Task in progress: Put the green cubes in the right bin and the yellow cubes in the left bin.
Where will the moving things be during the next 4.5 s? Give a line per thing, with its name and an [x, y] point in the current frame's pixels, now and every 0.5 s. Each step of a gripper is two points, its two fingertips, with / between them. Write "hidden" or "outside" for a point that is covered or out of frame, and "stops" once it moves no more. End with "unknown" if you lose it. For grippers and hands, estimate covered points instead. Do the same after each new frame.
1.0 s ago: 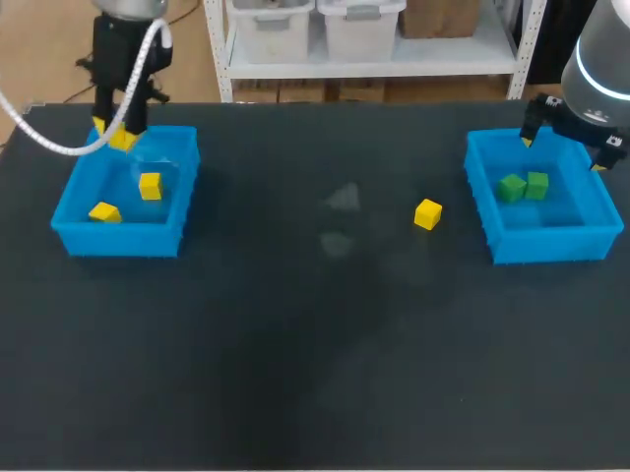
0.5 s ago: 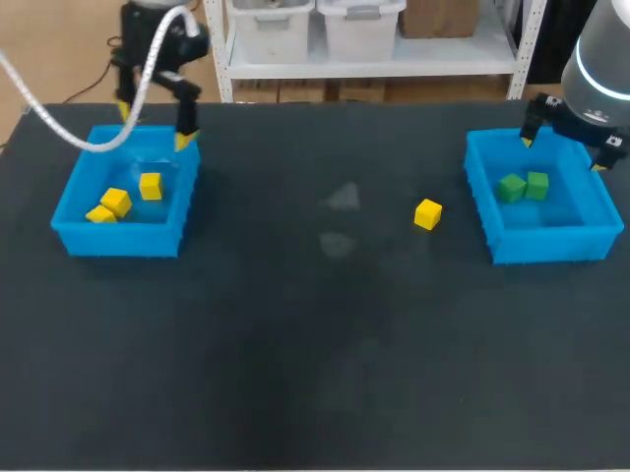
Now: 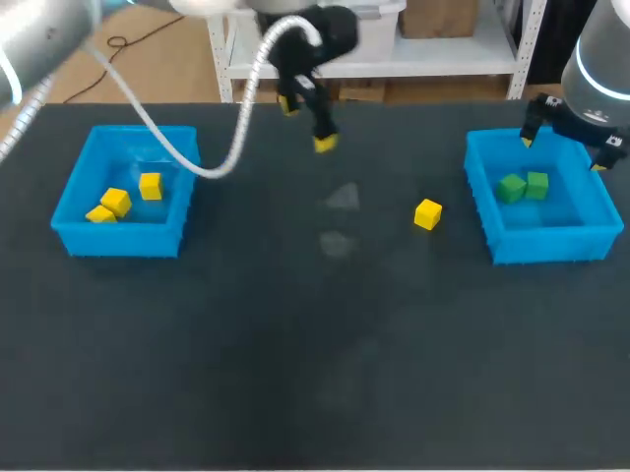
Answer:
yellow cube: [427, 214] [427, 214] [427, 214] [427, 214] [427, 214] [427, 214] [413, 195] [378, 147] [264, 142] [131, 148]
robot's left gripper: [291, 112]/[319, 145] [361, 157]/[396, 186] [376, 168]/[415, 196] [395, 176]/[431, 206] [407, 189]/[444, 218] [405, 199]/[444, 227] [414, 211]/[437, 228] [388, 160]/[402, 169] [256, 95]/[273, 103] [121, 151]/[140, 156]

